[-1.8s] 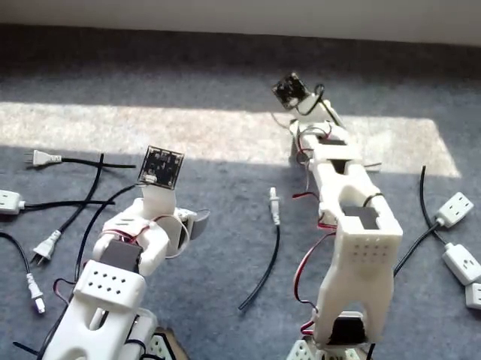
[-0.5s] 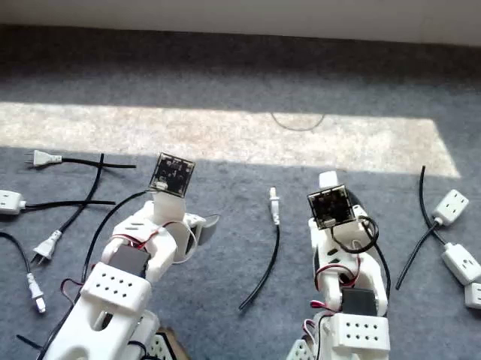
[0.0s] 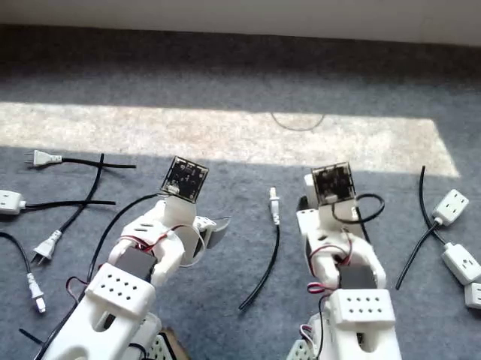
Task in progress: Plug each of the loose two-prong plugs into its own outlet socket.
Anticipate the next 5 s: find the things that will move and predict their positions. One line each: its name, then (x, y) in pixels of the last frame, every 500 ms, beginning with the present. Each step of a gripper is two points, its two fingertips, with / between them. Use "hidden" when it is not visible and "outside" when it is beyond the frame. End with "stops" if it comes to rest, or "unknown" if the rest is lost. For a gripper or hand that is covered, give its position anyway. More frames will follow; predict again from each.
white outlet socket with black cord: (313, 214) (307, 196) (308, 198) (313, 202) (319, 205) (323, 208) stops
left gripper: (192, 200)/(230, 218) (192, 200)/(228, 218) (186, 198)/(224, 215) (188, 199)/(225, 216) (191, 201)/(227, 218) (194, 202)/(228, 220) (194, 202)/(228, 220) (206, 200)/(240, 216) (236, 196)/(269, 208) (260, 197)/(292, 205) (264, 212)/(291, 218)
right gripper: (304, 197)/(331, 192) (291, 180)/(325, 174) (295, 187)/(328, 184) (314, 189)/(348, 187) (336, 189)/(372, 189) (354, 191)/(391, 192) (356, 200)/(393, 202) (357, 210)/(394, 214) (356, 222)/(393, 231) (355, 230)/(392, 242) (356, 223)/(391, 234)

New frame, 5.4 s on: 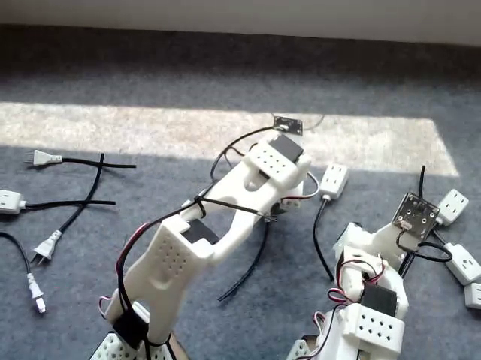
white two-prong plug with black cord: (261, 237) (265, 204) (256, 235) hidden (274, 236) hidden hidden (274, 259) (275, 253) (276, 244) (280, 241)
left gripper: (267, 215)/(276, 216) (283, 189)/(293, 193) (292, 200)/(301, 205) (292, 202)/(301, 208) (302, 201)/(310, 208) (310, 203)/(317, 209) (310, 213)/(317, 221) (309, 227)/(314, 238) (306, 226)/(312, 237) (302, 215)/(309, 225) (304, 211)/(312, 220)
right gripper: (356, 223)/(391, 234) (356, 223)/(391, 234) (356, 223)/(391, 234) (357, 221)/(391, 231) (345, 203)/(376, 211) (320, 192)/(338, 195) (315, 187)/(324, 188) (325, 180)/(332, 181) (328, 175)/(335, 176) (326, 171)/(334, 172) (333, 172)/(340, 173)

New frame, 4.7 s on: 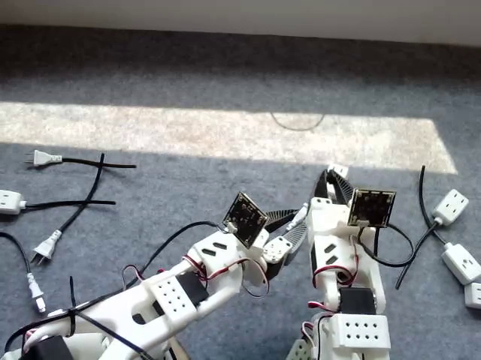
white two-prong plug with black cord: (277, 241) (284, 238) (293, 217) (301, 187) (294, 175) (244, 166) (194, 157) (173, 154) (170, 155) stops
white outlet socket with black cord: (325, 208) (325, 208) (325, 208) (325, 208) (325, 208) (325, 208) (325, 208) (324, 210) (322, 212) (320, 215) (310, 215)
left gripper: (301, 211)/(308, 220) (309, 208)/(316, 217) (318, 192)/(326, 200) (320, 169)/(328, 177) (308, 159)/(317, 165) (257, 150)/(265, 157) (205, 141)/(214, 149) (182, 139)/(190, 147) (177, 142)/(185, 149) (172, 144)/(181, 152) (171, 145)/(180, 152)
right gripper: (325, 169)/(333, 170) (360, 176)/(366, 177) (401, 193)/(407, 193) (399, 208)/(406, 207) (390, 203)/(397, 202) (372, 192)/(385, 195) (354, 181)/(373, 189) (342, 177)/(367, 186) (334, 178)/(364, 187) (326, 178)/(361, 187) (310, 181)/(347, 187)

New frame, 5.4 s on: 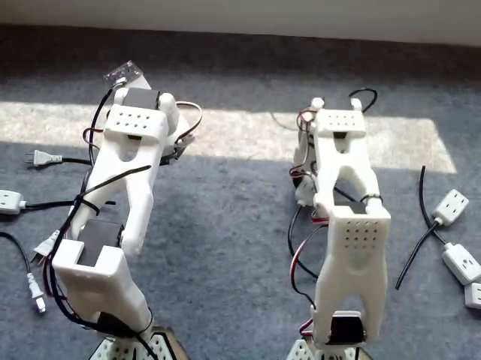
white two-prong plug with black cord: (167, 156) (164, 155) (156, 150) (168, 151) (179, 151) (192, 153) (216, 161) (240, 169) (244, 168) (234, 165) (230, 167)
white outlet socket with black cord: (301, 213) (246, 201) (210, 201) (213, 203) stops
left gripper: (171, 145)/(180, 152) (169, 143)/(177, 151) (161, 138)/(169, 145) (173, 138)/(181, 145) (185, 137)/(193, 145) (198, 138)/(207, 146) (219, 147)/(228, 154) (240, 157)/(249, 163) (242, 156)/(251, 162) (232, 154)/(241, 160) (228, 156)/(237, 162)
right gripper: (296, 184)/(333, 187) (240, 170)/(275, 171) (216, 168)/(248, 168) (269, 170)/(301, 175) (321, 172)/(353, 182) (362, 192)/(394, 204) (356, 245)/(390, 254) stops

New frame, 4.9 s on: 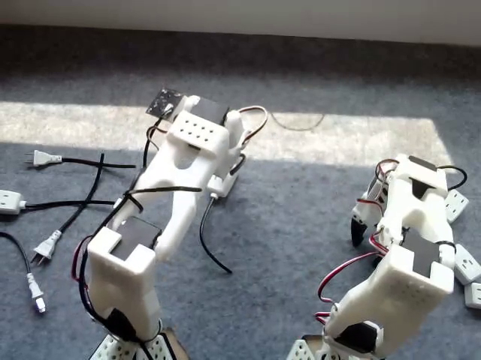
white two-prong plug with black cord: (230, 166) (231, 168) (236, 173) (234, 172) (232, 171) (234, 172) (238, 174) (241, 179) (260, 199) (277, 219) (260, 209)
left gripper: (228, 155)/(237, 161) (228, 157)/(237, 164) (232, 161)/(241, 167) (231, 161)/(240, 167) (229, 160)/(238, 166) (231, 161)/(240, 167) (234, 162)/(243, 168) (237, 165)/(246, 171) (246, 183)/(255, 188) (253, 198)/(263, 202) (248, 179)/(258, 182)

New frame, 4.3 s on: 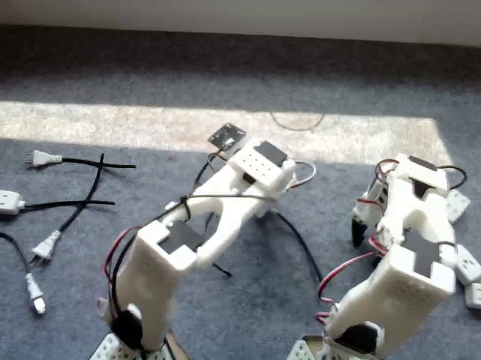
white two-prong plug with black cord: (284, 223) (267, 213) (249, 203) (238, 195) (243, 206) (259, 219) (267, 223) (268, 224) (269, 224) (267, 227) (267, 235)
left gripper: (256, 205)/(265, 210) (250, 186)/(260, 190) (245, 167)/(255, 170) (250, 166)/(260, 171) (266, 184)/(274, 191) (280, 197)/(290, 206) (286, 203)/(297, 214) (289, 204)/(299, 216) (292, 204)/(300, 217) (286, 204)/(294, 217) (284, 211)/(293, 223)
right gripper: (356, 245)/(389, 254) (356, 245)/(389, 254) (356, 245)/(389, 254) (356, 245)/(389, 253) (357, 242)/(390, 250) (357, 210)/(390, 219) (359, 159)/(394, 167) (339, 179)/(375, 180) (312, 211)/(346, 204) (295, 205)/(319, 200) (307, 205)/(329, 203)

